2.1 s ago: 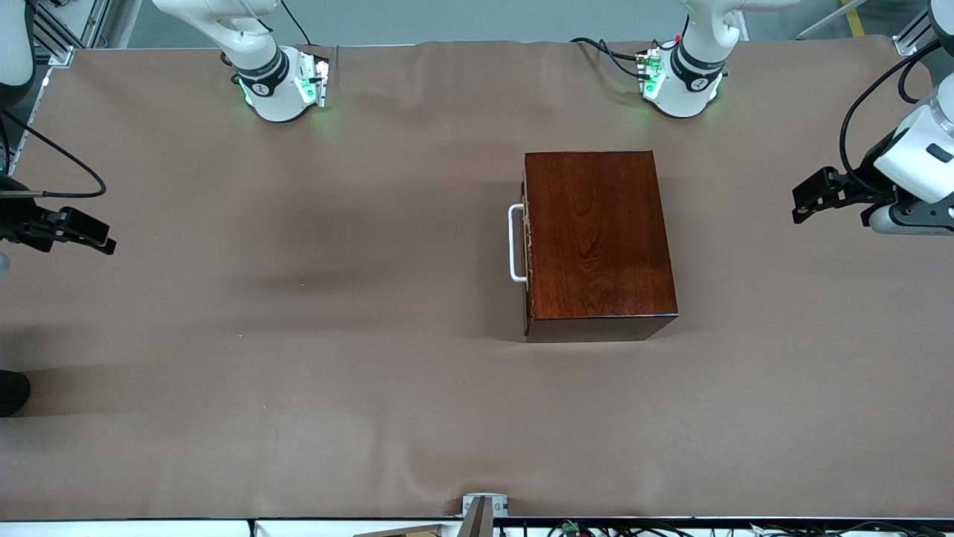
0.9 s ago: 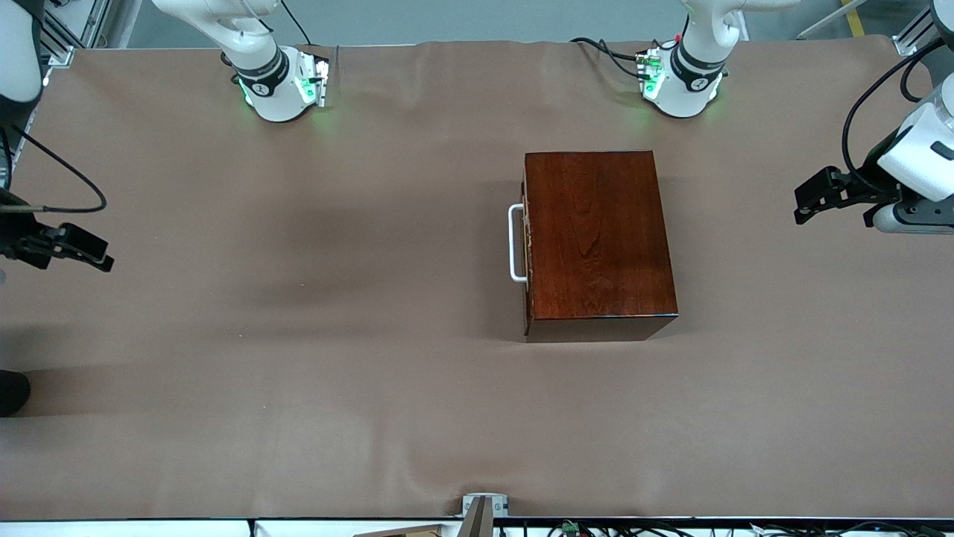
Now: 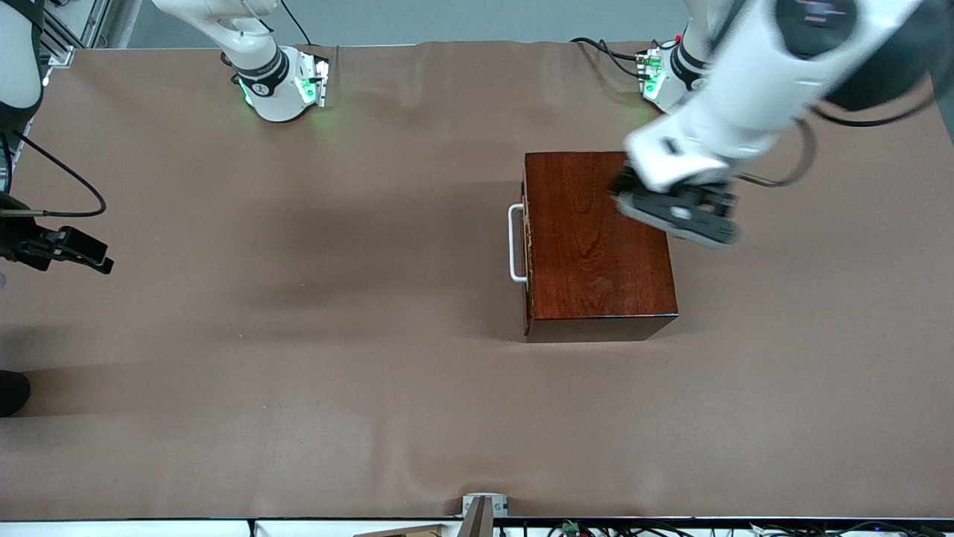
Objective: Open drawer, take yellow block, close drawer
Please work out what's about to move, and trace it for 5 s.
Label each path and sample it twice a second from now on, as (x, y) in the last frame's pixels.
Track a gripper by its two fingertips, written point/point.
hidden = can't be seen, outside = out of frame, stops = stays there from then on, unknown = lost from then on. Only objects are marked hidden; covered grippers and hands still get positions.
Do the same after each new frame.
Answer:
wooden drawer with white handle: (581, 245) (581, 245) (581, 245) (581, 245) (581, 245) (578, 245) (571, 245) (563, 245) (552, 245) (537, 245) (522, 245)
yellow block: hidden hidden hidden hidden hidden hidden hidden hidden (526, 263) (512, 263) (498, 261)
robot's left gripper: (623, 211)/(680, 233) (504, 190)/(558, 198) (449, 203)/(498, 204) (457, 225)/(501, 225) (467, 236)/(508, 236) (474, 239)/(514, 239) (473, 242)/(513, 239) (459, 246)/(500, 245) (437, 250)/(478, 251) (427, 247)/(469, 249) (410, 244)/(452, 248)

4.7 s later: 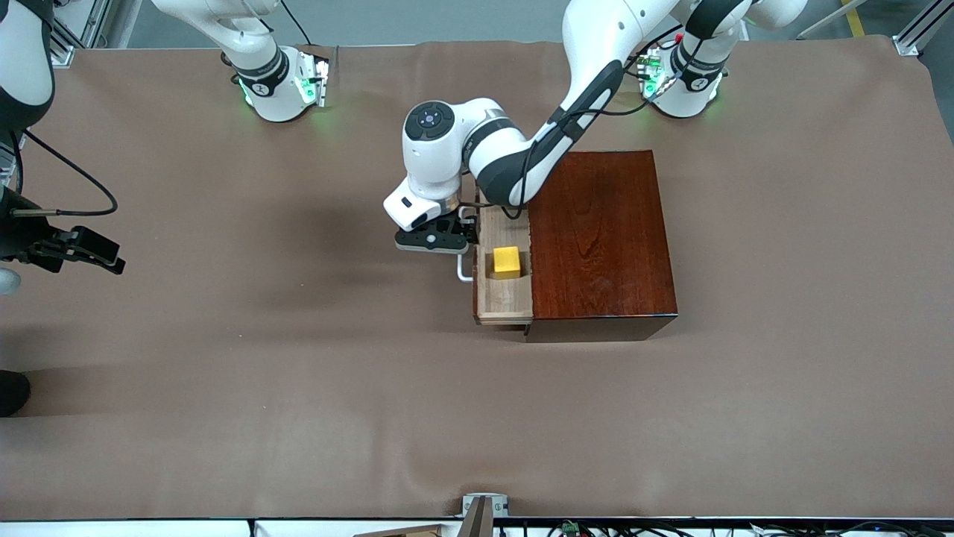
wooden drawer with white handle: (531, 245) (517, 245) (507, 245) (500, 245) stops
yellow block: (507, 263) (493, 261) (482, 260) (473, 261) stops
robot's left gripper: (420, 246)/(462, 249) (405, 243)/(447, 248) (395, 241)/(437, 246) (378, 232)/(421, 239) (390, 236)/(435, 241) (504, 241)/(561, 234) (687, 229)/(752, 230) (766, 193)/(833, 194) (789, 197)/(856, 201) (789, 205)/(855, 208) (789, 207)/(855, 210)
robot's right gripper: (62, 267)/(120, 269) (66, 267)/(124, 268) (129, 268)/(184, 263) (142, 271)/(196, 255) (192, 281)/(238, 253) (219, 307)/(258, 269) (297, 320)/(327, 277) (366, 308)/(385, 262) (435, 279)/(443, 234) (464, 277)/(471, 235) (470, 281)/(477, 241)

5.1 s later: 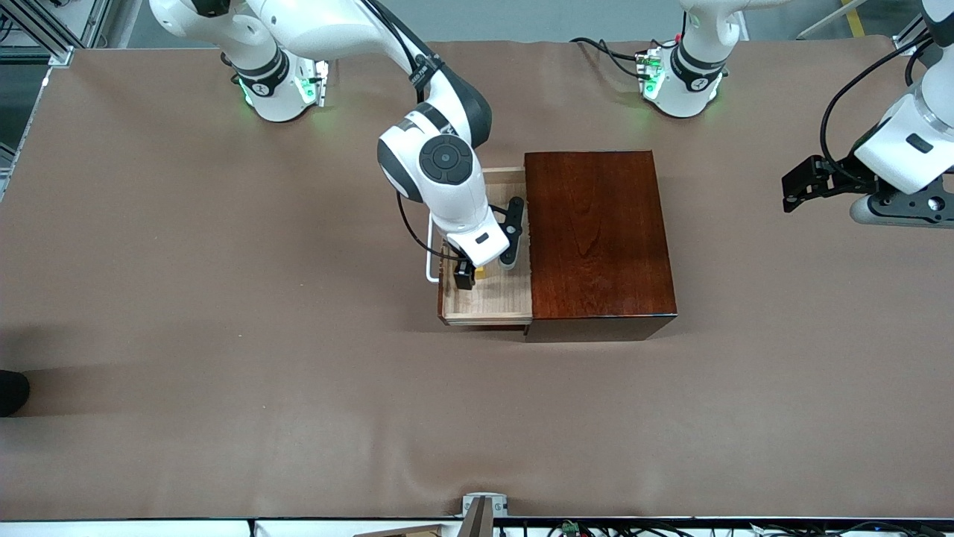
yellow block: (470, 263) (470, 263) (468, 263) (467, 262) (470, 260) (464, 252) hidden hidden (185, 284) (177, 301) (198, 311)
robot's left gripper: (788, 207)/(854, 211) (786, 211)/(852, 215) (785, 214)/(850, 218) (785, 214)/(850, 218) (784, 216)/(848, 219) (784, 217)/(849, 221) (786, 218)/(852, 222) (784, 218)/(849, 222) (782, 220)/(847, 224) (772, 218)/(837, 224) (670, 200)/(732, 219)
robot's right gripper: (470, 281)/(478, 241) (473, 277)/(480, 237) (472, 272)/(479, 238) (475, 268)/(480, 245) (481, 267)/(488, 243) (459, 255)/(473, 231) (358, 258)/(382, 237) (247, 280)/(277, 265) (168, 292)/(199, 287) (162, 308)/(189, 308) (191, 315)/(214, 318)

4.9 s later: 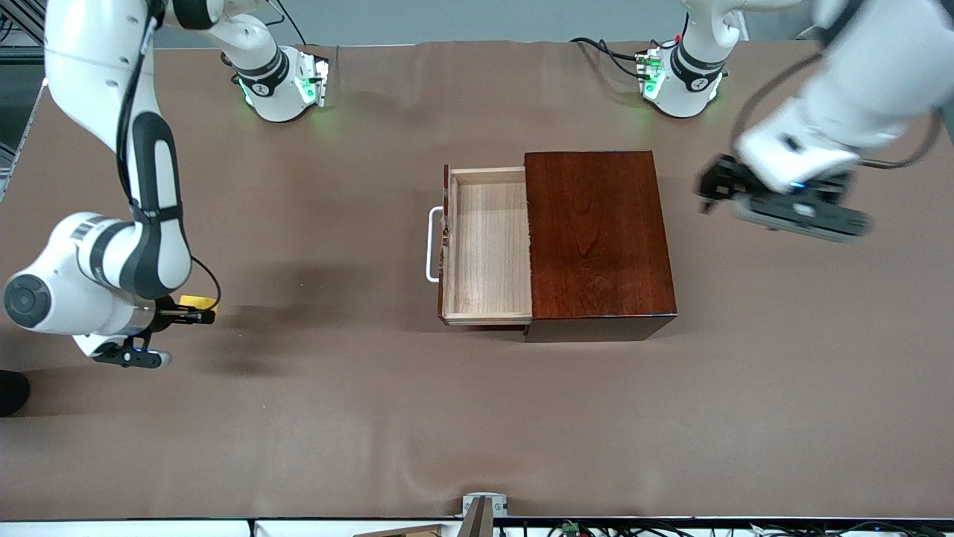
wooden drawer with white handle: (498, 245) (498, 245) (498, 245) (498, 245) (498, 245) (501, 245) (539, 245) (574, 245) stops
yellow block: (197, 309) (204, 321) (212, 323) stops
robot's left gripper: (703, 209)/(766, 224) (514, 151)/(560, 187) (418, 158)/(436, 201) (418, 197)/(422, 239) (431, 219)/(432, 258) (437, 222)/(435, 260) (474, 222)/(473, 262) (515, 222)/(517, 262) (519, 222)/(524, 262) (472, 217)/(497, 243) (496, 194)/(547, 204)
robot's right gripper: (188, 314)/(211, 317) (194, 326)/(216, 328) (205, 330)/(226, 332) (196, 328)/(232, 333) (179, 319)/(216, 323) (135, 293)/(179, 291) (108, 258)/(160, 257) (80, 212)/(137, 209) (49, 177)/(111, 174) (51, 180)/(112, 177) (31, 176)/(94, 176)

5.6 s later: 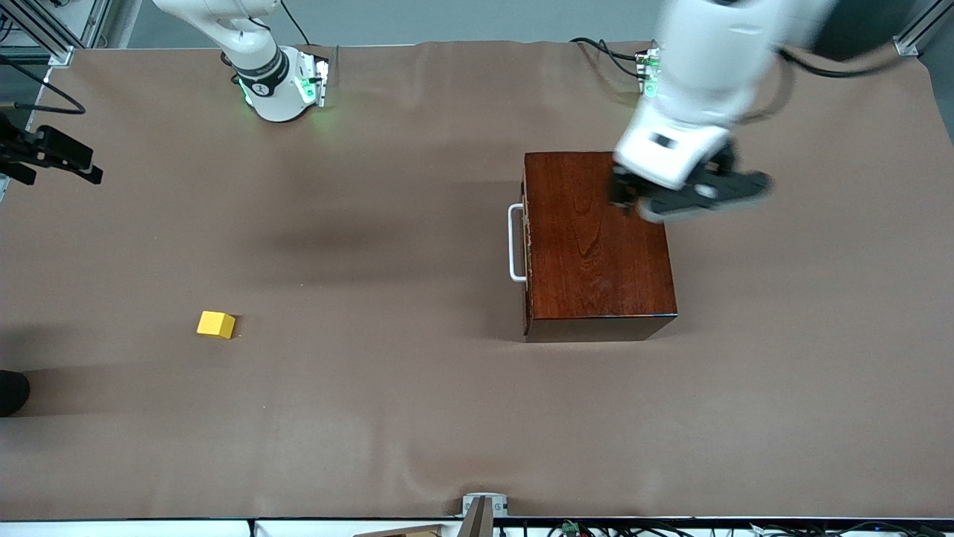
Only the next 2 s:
robot's left gripper: (629, 212)/(693, 201) (741, 206)/(811, 213) (816, 210)/(881, 214) (806, 210)/(870, 211) (804, 210)/(867, 211)
robot's right gripper: (38, 181)/(99, 180) (37, 201)/(98, 201) (35, 203)/(97, 203) (26, 202)/(88, 203) (27, 202)/(88, 203)

